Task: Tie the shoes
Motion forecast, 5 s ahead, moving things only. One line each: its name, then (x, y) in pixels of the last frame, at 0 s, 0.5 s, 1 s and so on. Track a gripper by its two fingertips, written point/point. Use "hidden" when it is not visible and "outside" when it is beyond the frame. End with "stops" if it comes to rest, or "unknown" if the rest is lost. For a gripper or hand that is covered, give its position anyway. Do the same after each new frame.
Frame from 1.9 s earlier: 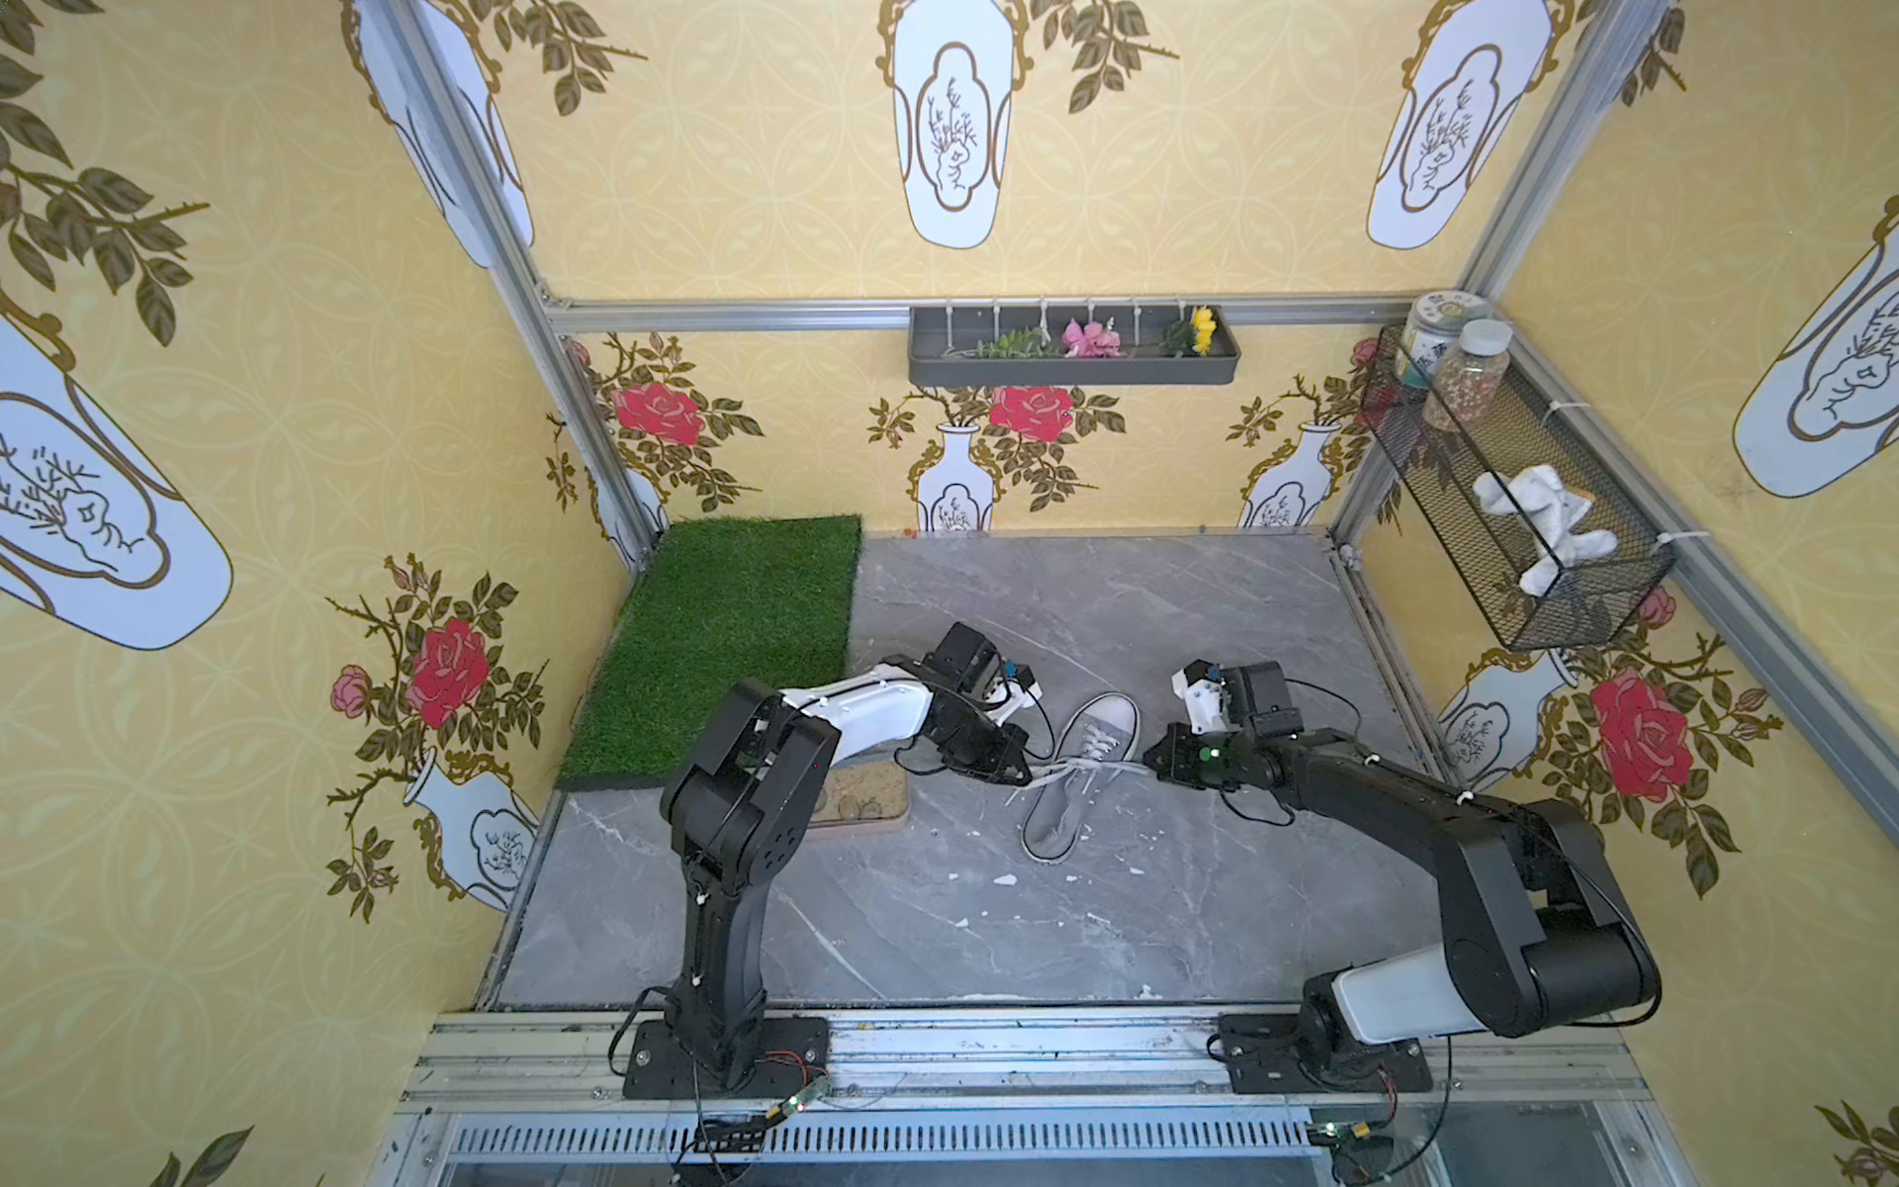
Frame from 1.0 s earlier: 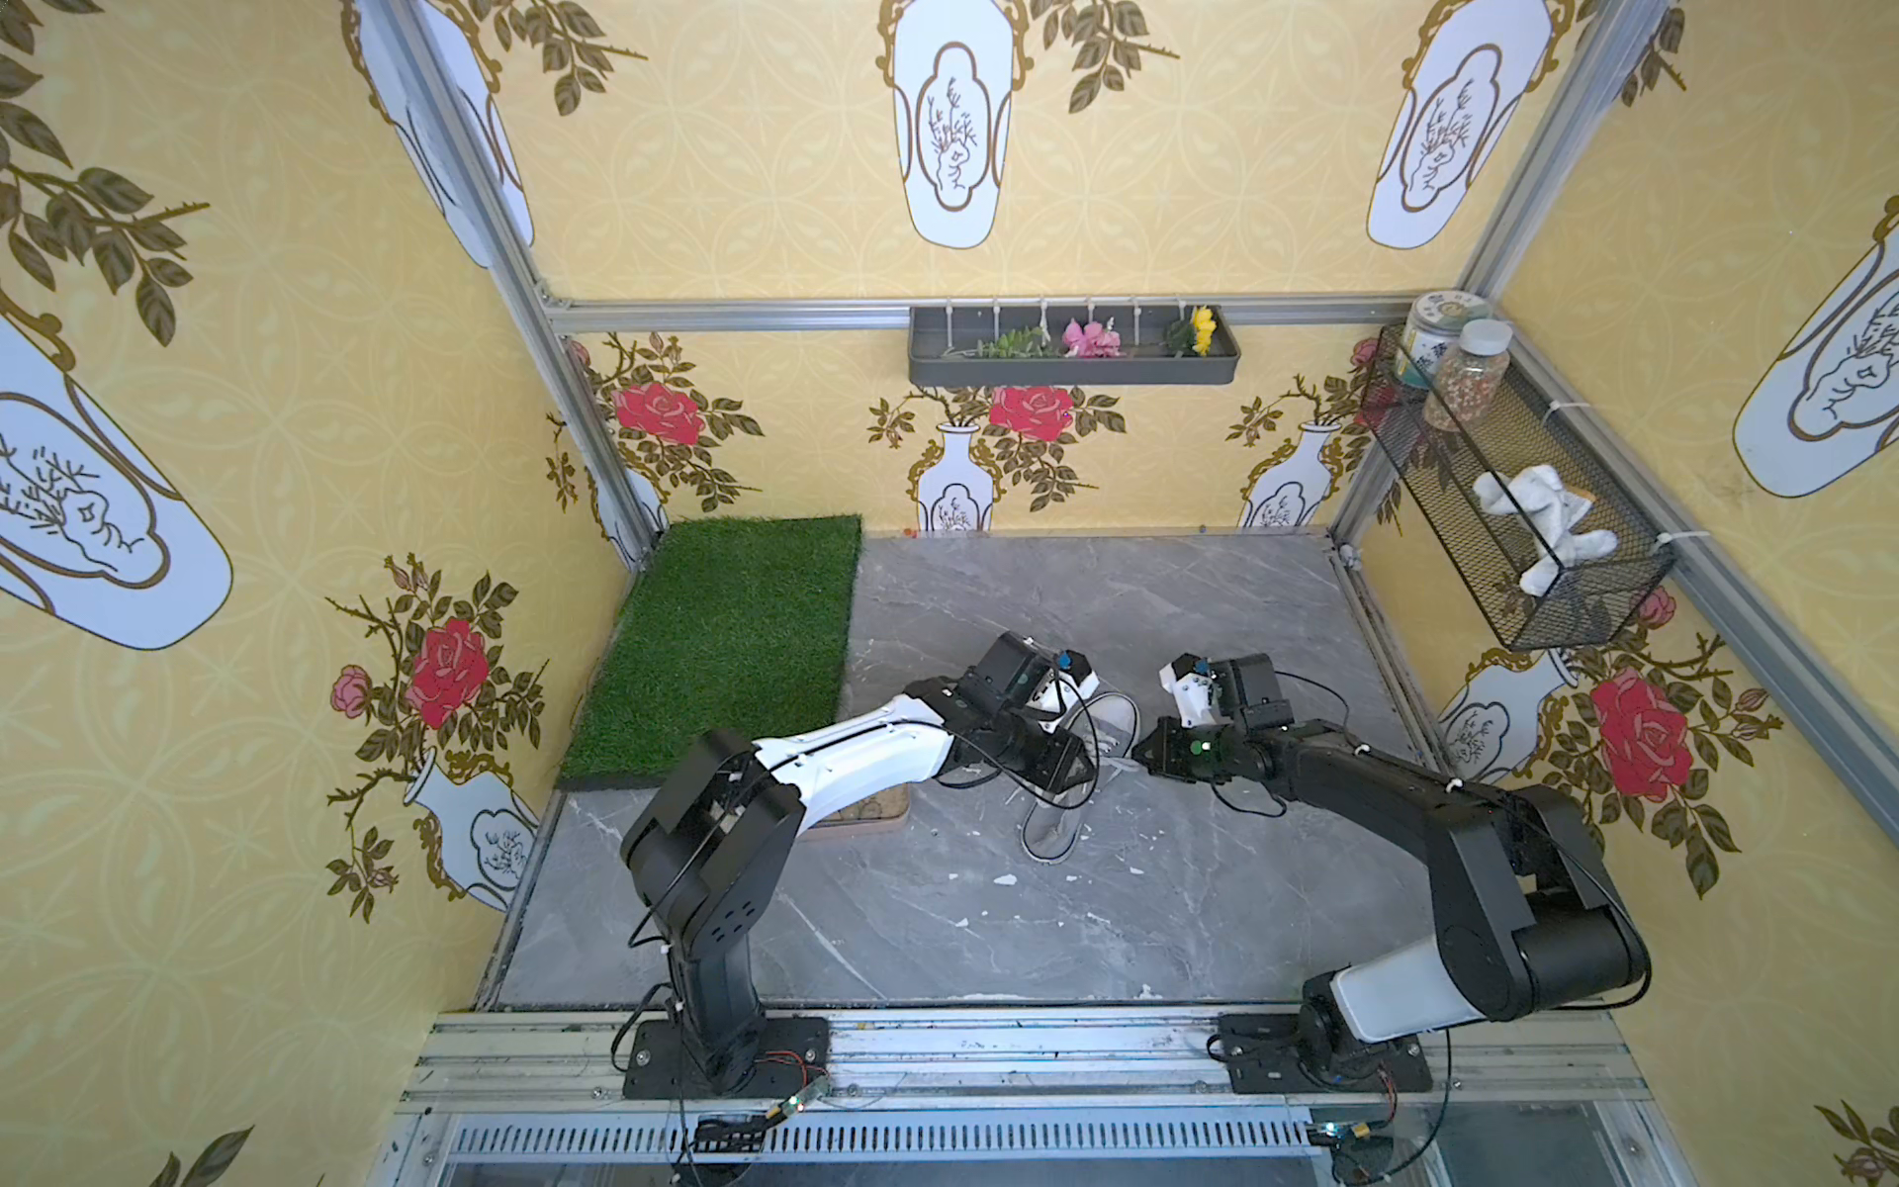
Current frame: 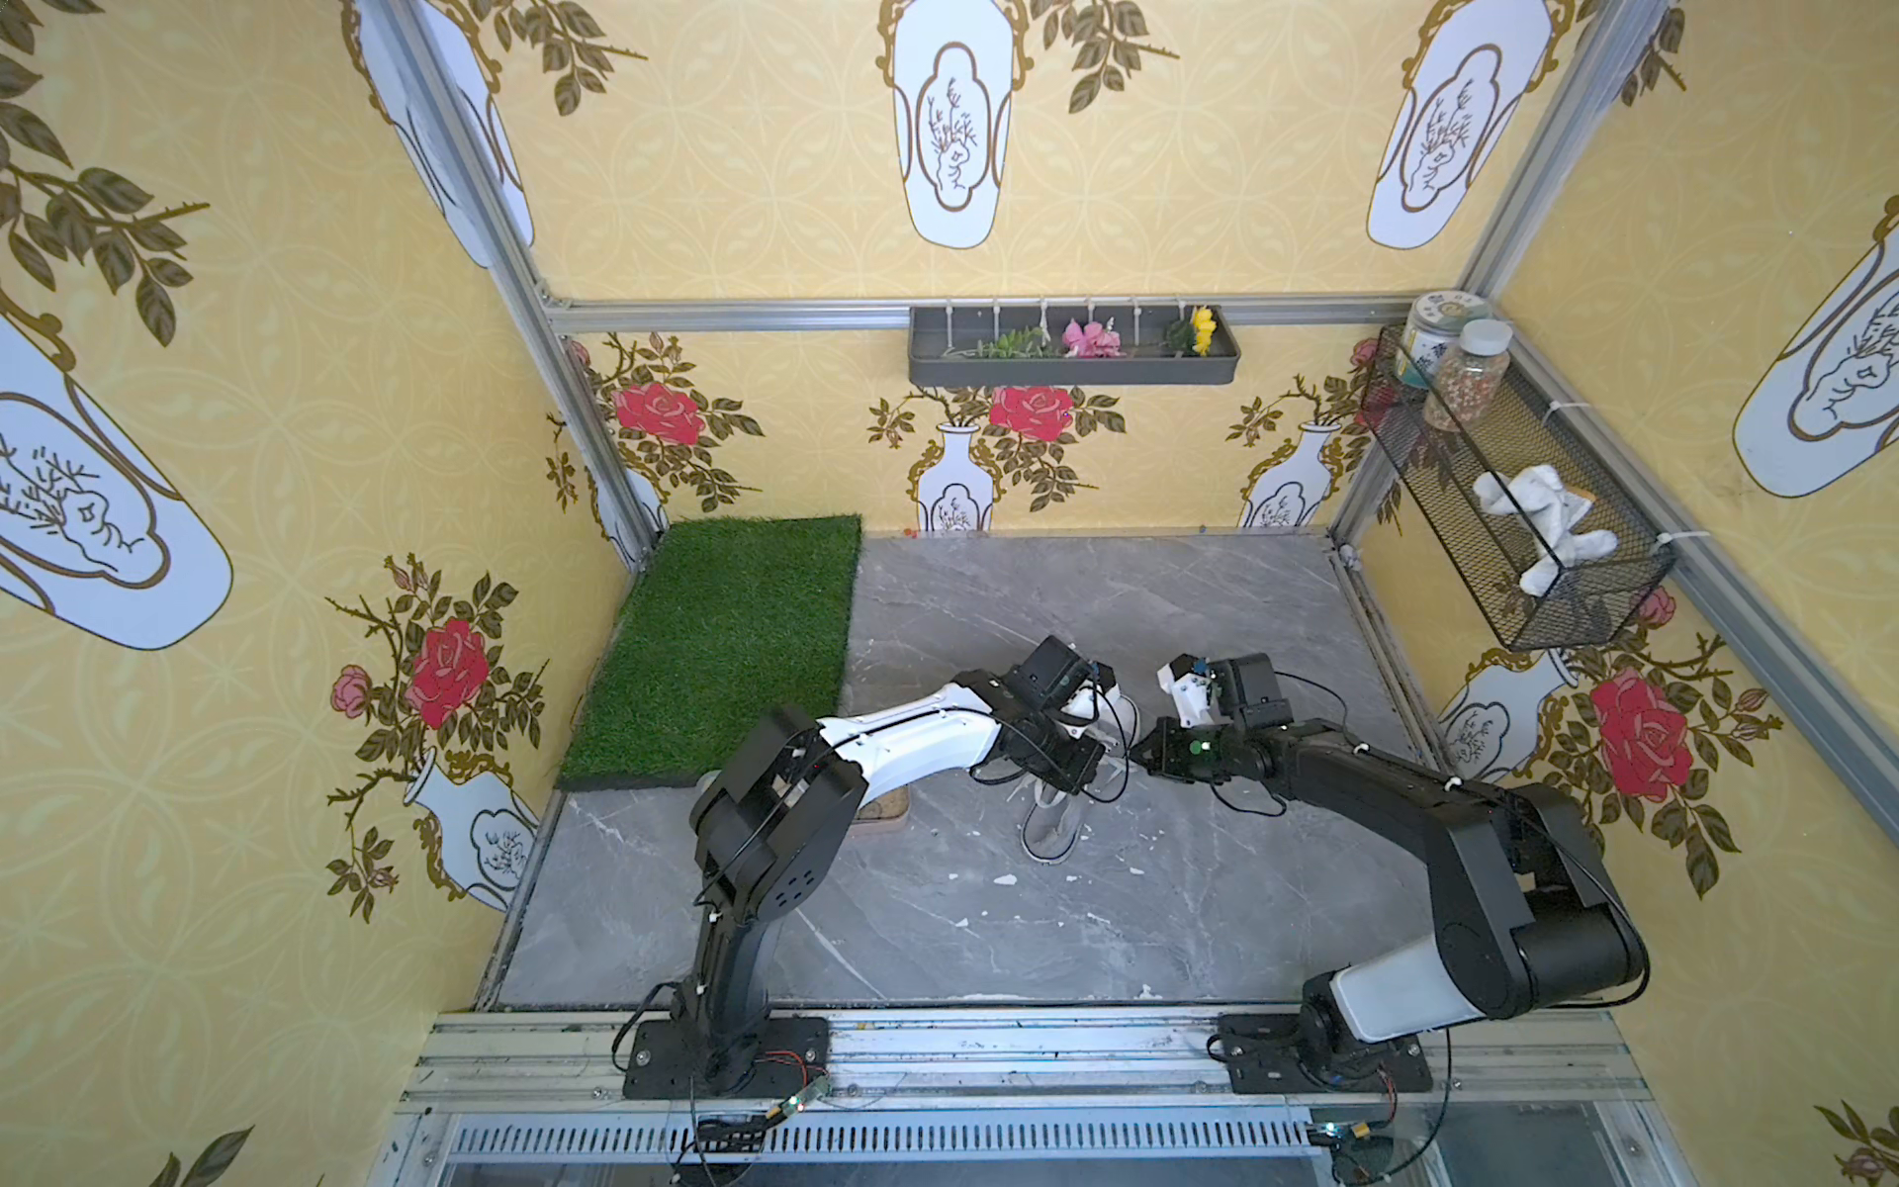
robot's left gripper: (1088, 772)/(1090, 774) (1083, 780)/(1083, 780) (1068, 788)/(1069, 789) (1046, 795)/(1047, 795) (1047, 800)/(1048, 800) (1047, 804)/(1047, 805) (1047, 805)/(1048, 805) (1044, 808)/(1045, 809) (1044, 809)/(1044, 809) (1035, 799)/(1050, 813) (1014, 771)/(1038, 784)
robot's right gripper: (1131, 754)/(1131, 754) (1125, 754)/(1131, 755) (1118, 747)/(1129, 749) (1108, 745)/(1121, 748) (1104, 740)/(1117, 744) (1103, 714)/(1117, 719) (1093, 745)/(1102, 747) (1096, 763)/(1107, 765) stops

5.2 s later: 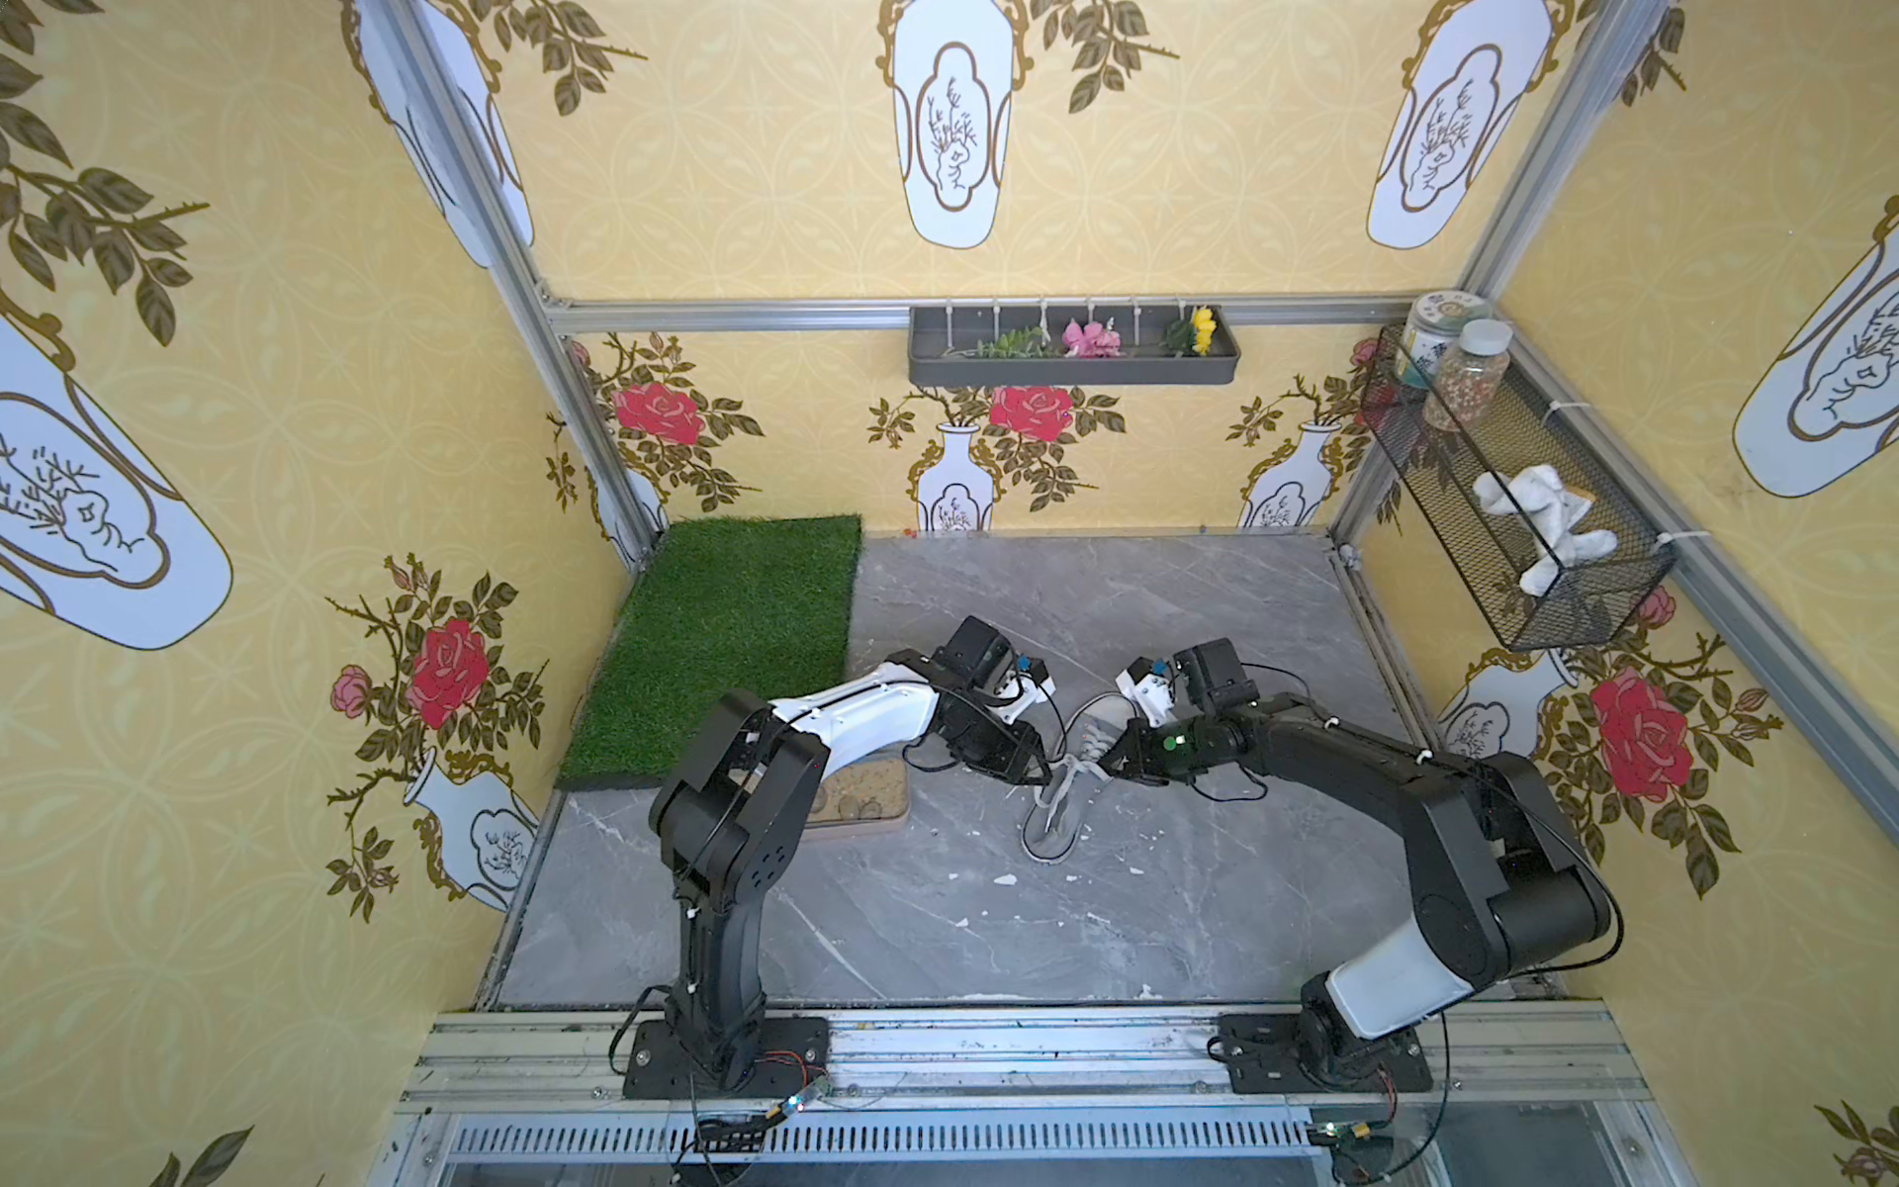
robot's right gripper: (1099, 767)/(1099, 767) (1099, 765)/(1099, 765) (1107, 761)/(1107, 761) (1122, 762)/(1122, 762) (1137, 768)/(1137, 768) (1151, 773)/(1151, 773) (1159, 777)/(1159, 777) (1153, 768)/(1153, 768) (1146, 768)/(1146, 768) (1145, 767)/(1146, 767) (1124, 741)/(1141, 740)

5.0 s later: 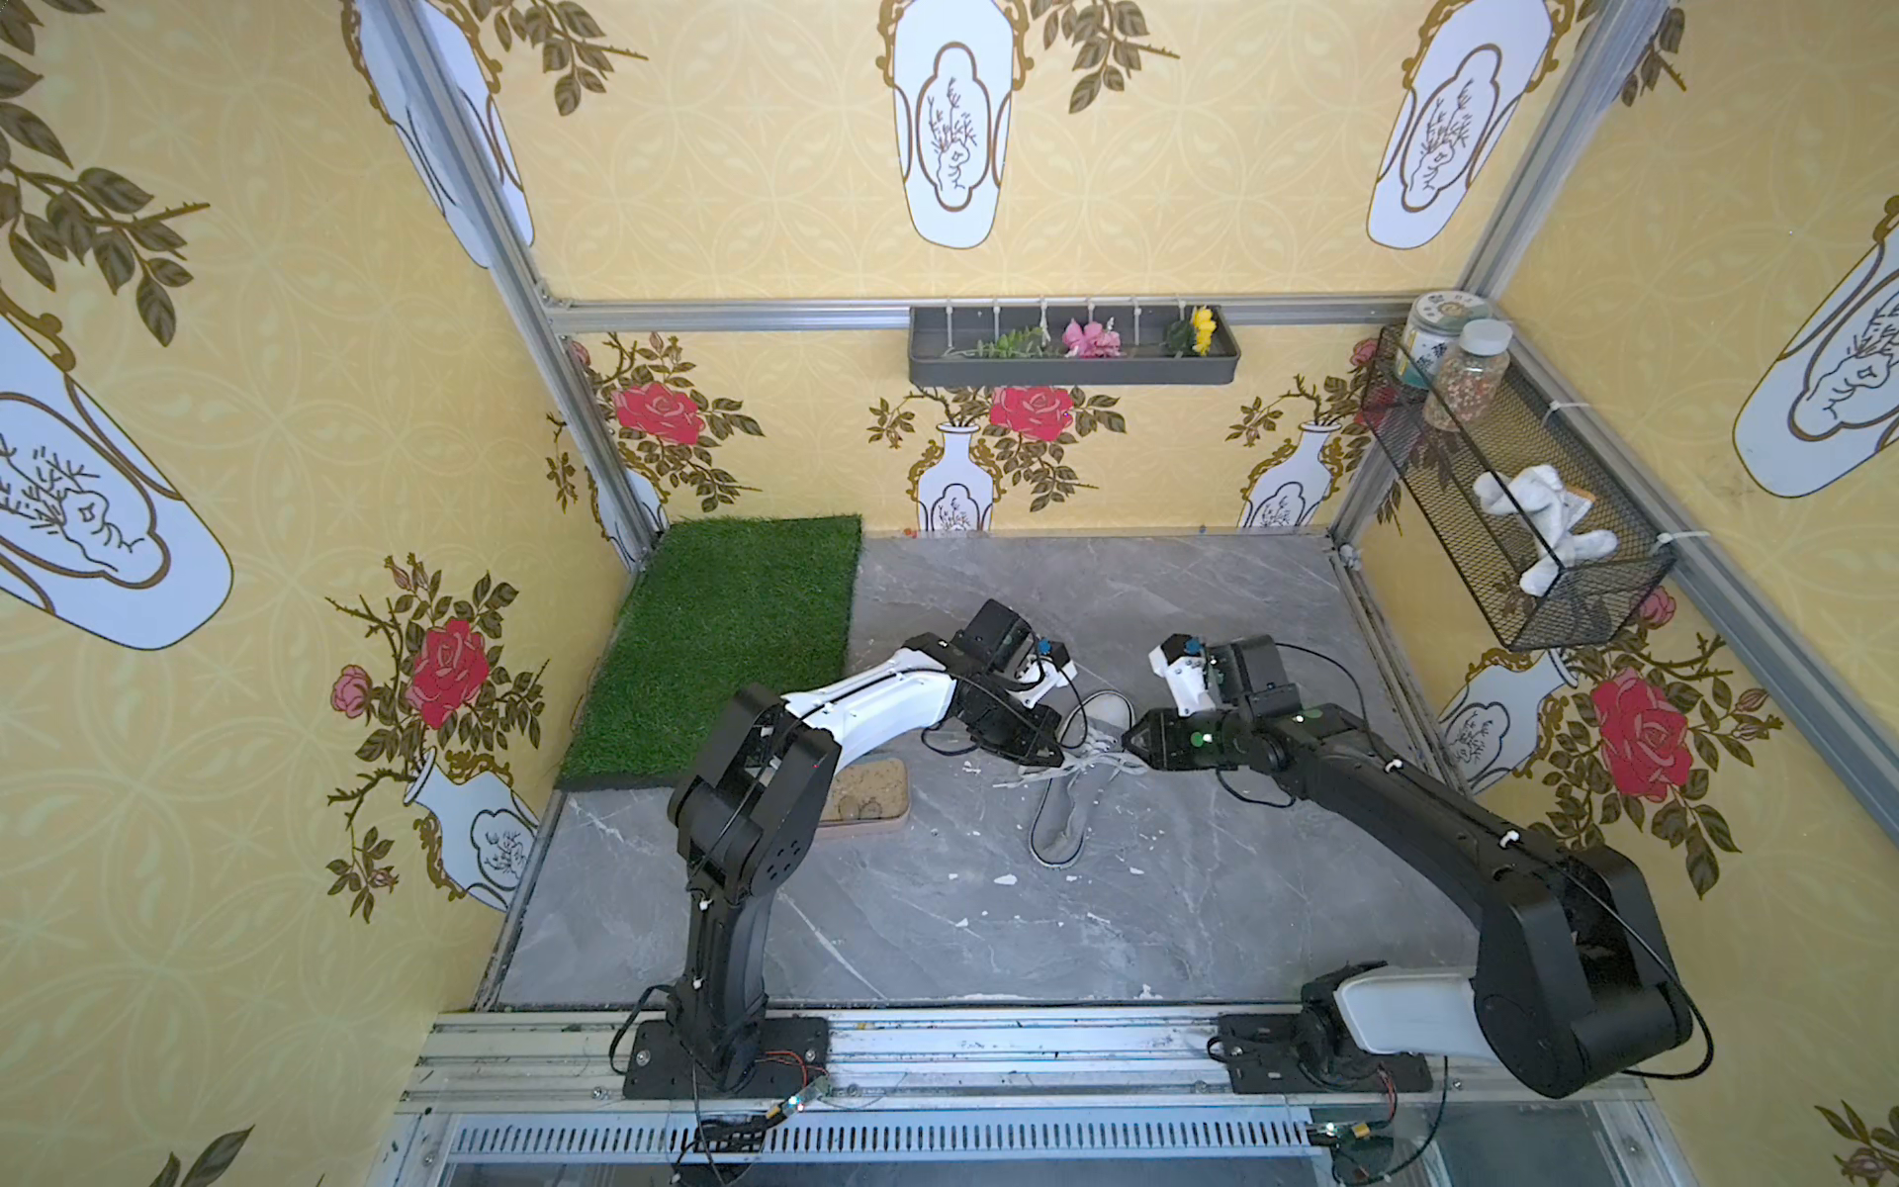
robot's left gripper: (1057, 759)/(1058, 759) (1056, 762)/(1057, 763) (1056, 760)/(1057, 760) (1051, 758)/(1052, 759) (1036, 759)/(1037, 760) (1027, 769)/(1047, 779) (998, 736)/(1027, 744) (1005, 737)/(1033, 748) (1017, 751)/(1038, 759) stops
robot's right gripper: (1125, 741)/(1141, 740) (1078, 758)/(1088, 759) (1079, 764)/(1087, 765) (1090, 768)/(1097, 768) (1091, 767)/(1098, 767) (1127, 736)/(1141, 738) (1122, 751)/(1137, 755) stops

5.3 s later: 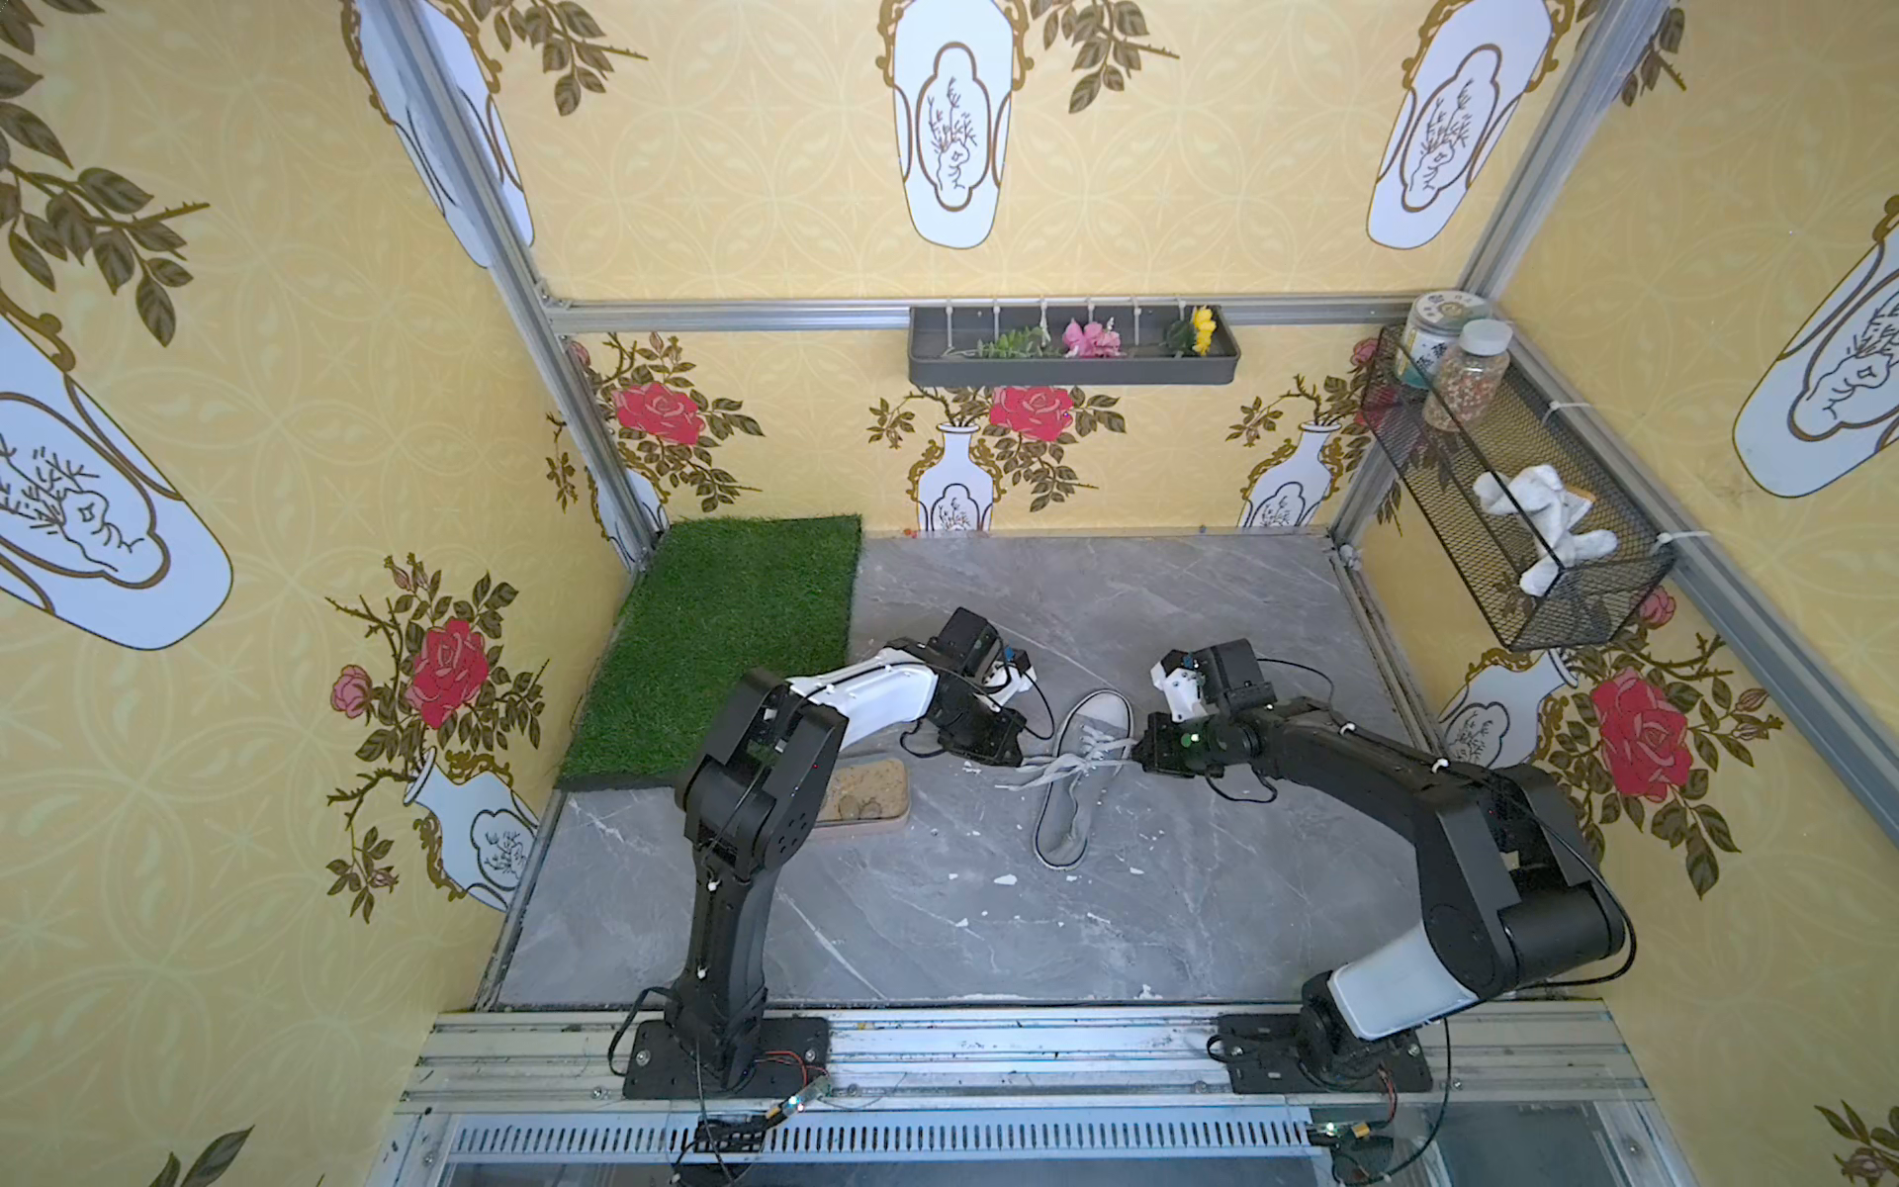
robot's right gripper: (1134, 754)/(1134, 754) (1147, 760)/(1147, 760) (1160, 771)/(1160, 771) (1156, 768)/(1156, 768) (1148, 763)/(1149, 763) (1146, 761)/(1146, 761) (1142, 761)/(1142, 761) (1140, 762)/(1140, 762) (1152, 758)/(1152, 758) (1164, 767)/(1164, 767) (1174, 771)/(1174, 771)

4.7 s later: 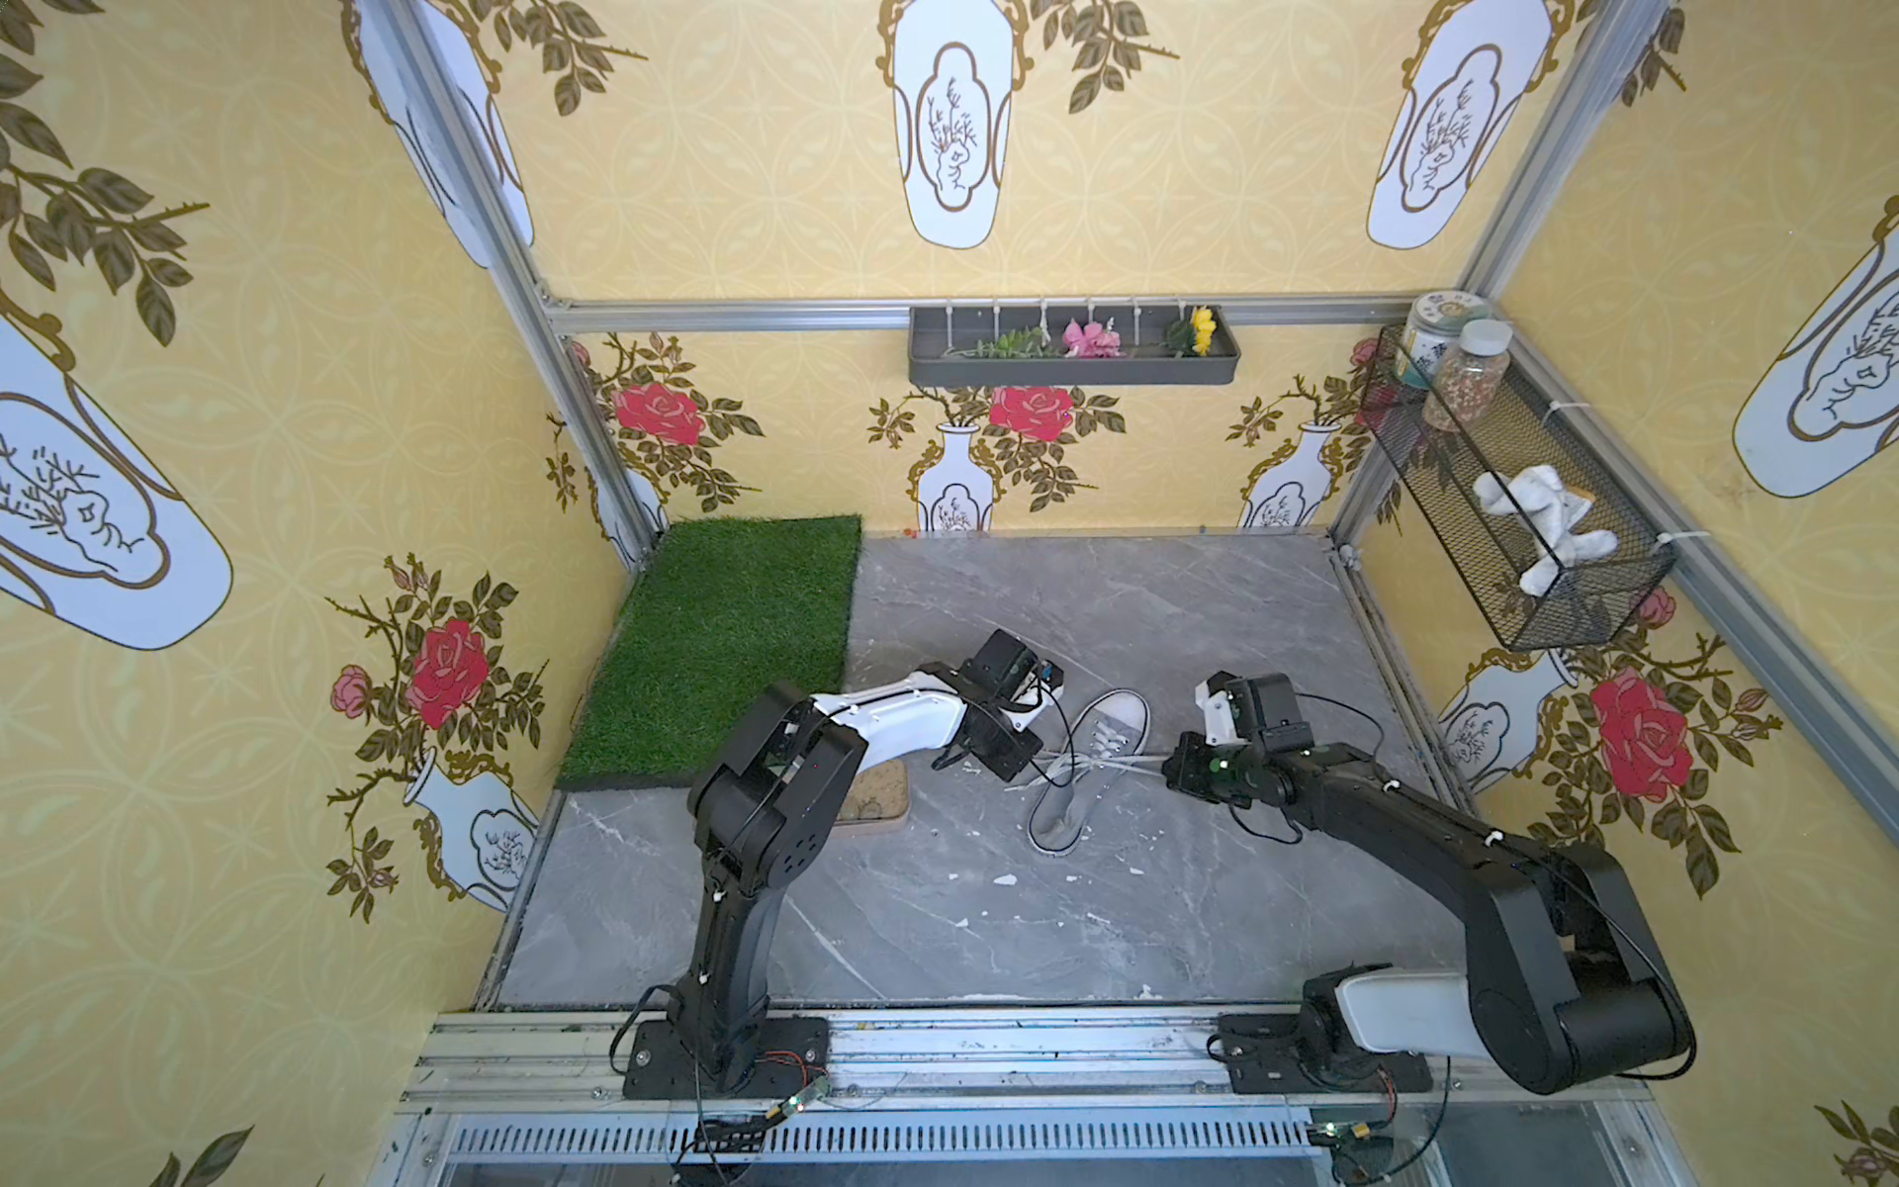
grey sneaker with white laces: (1086, 769) (1087, 768) (1088, 766) (1089, 766) (1092, 766) (1092, 763) (1092, 760) (1092, 758) (1074, 729) stops
robot's left gripper: (1011, 750)/(1011, 750) (1014, 745)/(1014, 745) (1018, 741)/(1018, 741) (1044, 780)/(1045, 781) (1028, 751)/(1028, 751) (1011, 746)/(1011, 746) (1005, 719)/(1025, 731) (983, 700)/(1010, 713) (964, 704)/(994, 717) (974, 725)/(1008, 739) (954, 717)/(996, 734)
robot's right gripper: (1168, 768)/(1168, 768) (1178, 775)/(1179, 776) (1161, 749)/(1162, 749) (1147, 724)/(1149, 725) (1158, 730)/(1158, 730) (1166, 767)/(1166, 767) (1151, 739)/(1171, 743) (1097, 776)/(1133, 789) (1072, 732)/(1097, 738) (1074, 722)/(1105, 728) (1049, 743)/(1093, 742)

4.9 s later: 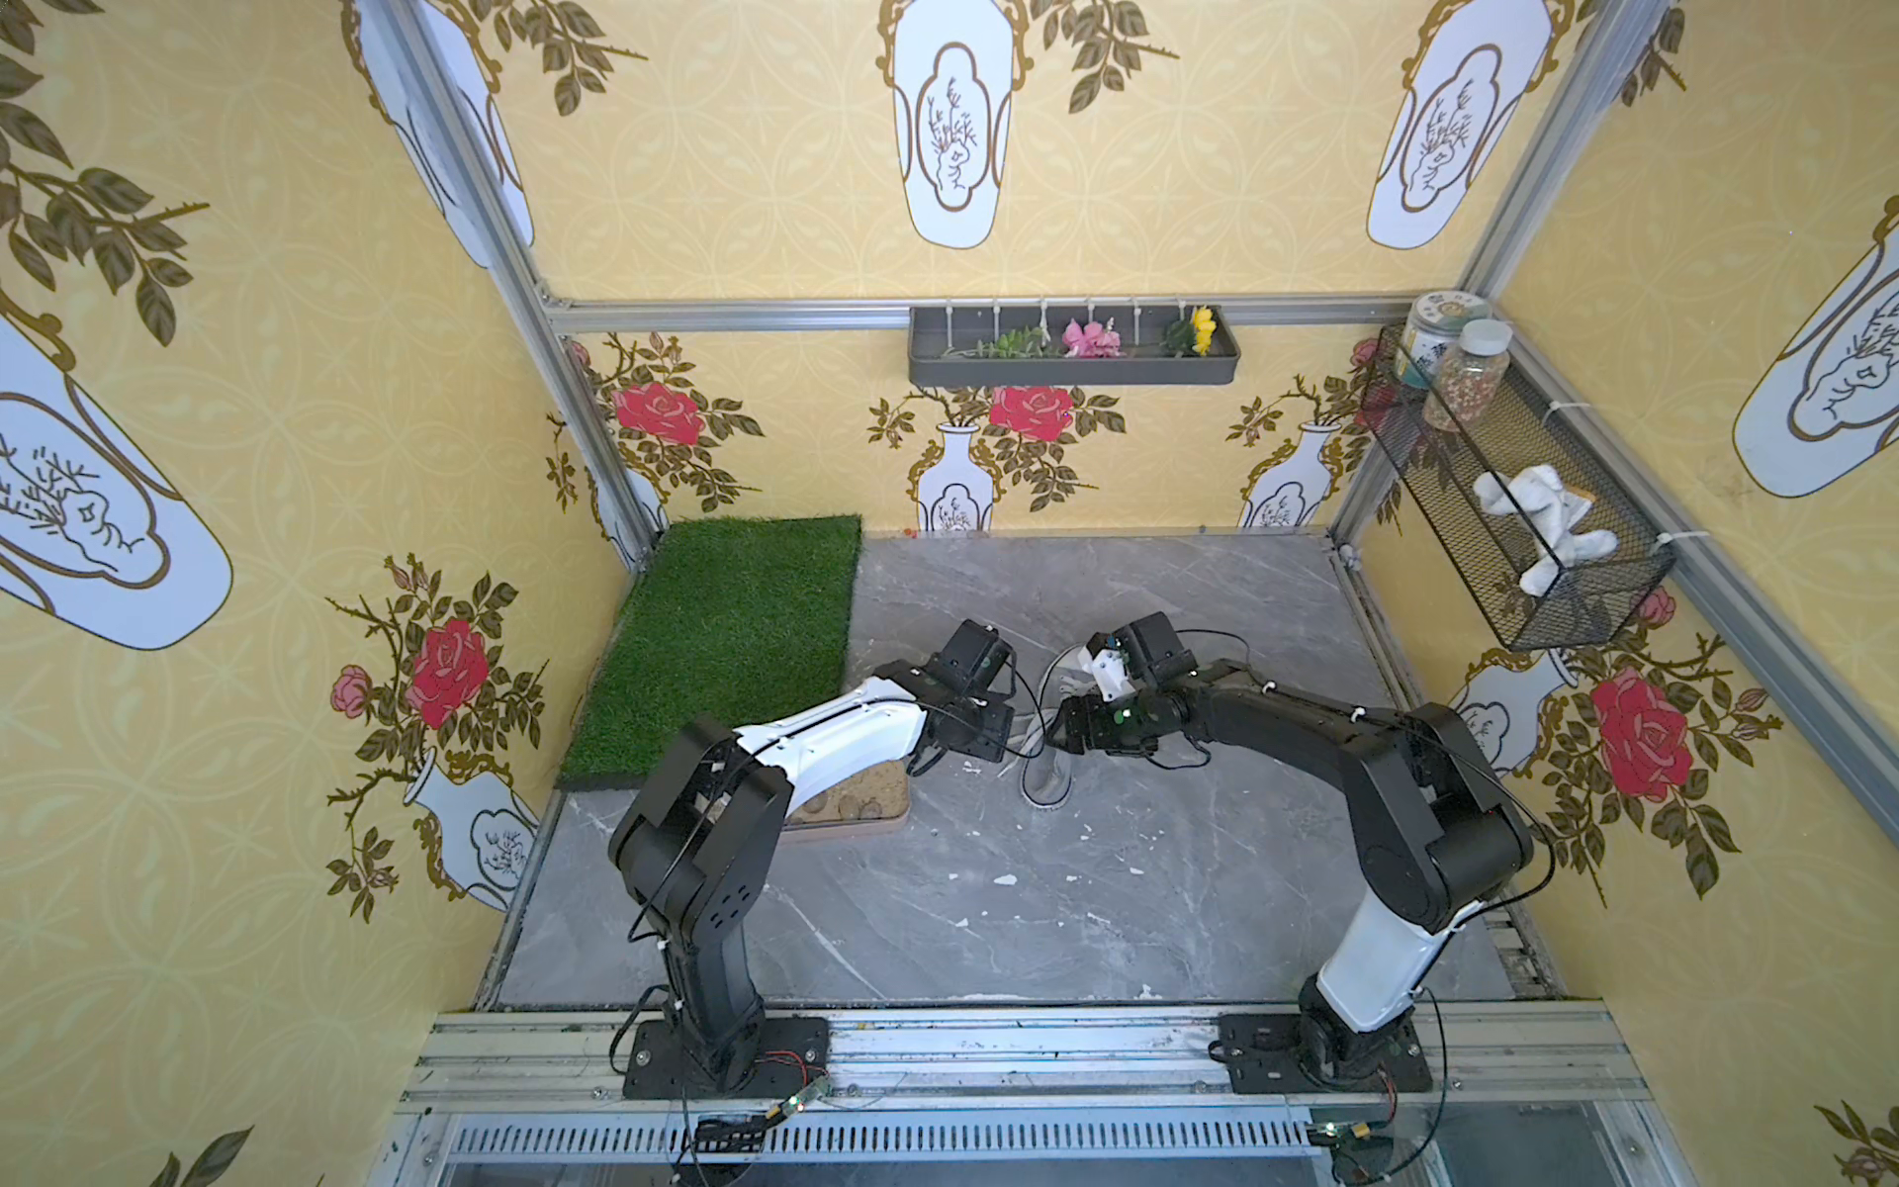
robot's left gripper: (956, 718)/(997, 735) (953, 719)/(994, 736) (950, 720)/(992, 738) (942, 716)/(985, 734) (850, 674)/(917, 685) (718, 713)/(796, 700) (713, 701)/(790, 685) (717, 729)/(790, 712) (701, 724)/(775, 705) (686, 734)/(759, 713) (687, 734)/(759, 713)
robot's right gripper: (1049, 740)/(1092, 741) (1076, 753)/(1101, 751) (1088, 770)/(1094, 769) (1063, 784)/(1079, 783) (1124, 696)/(1185, 694) (1225, 718)/(1299, 728) stops

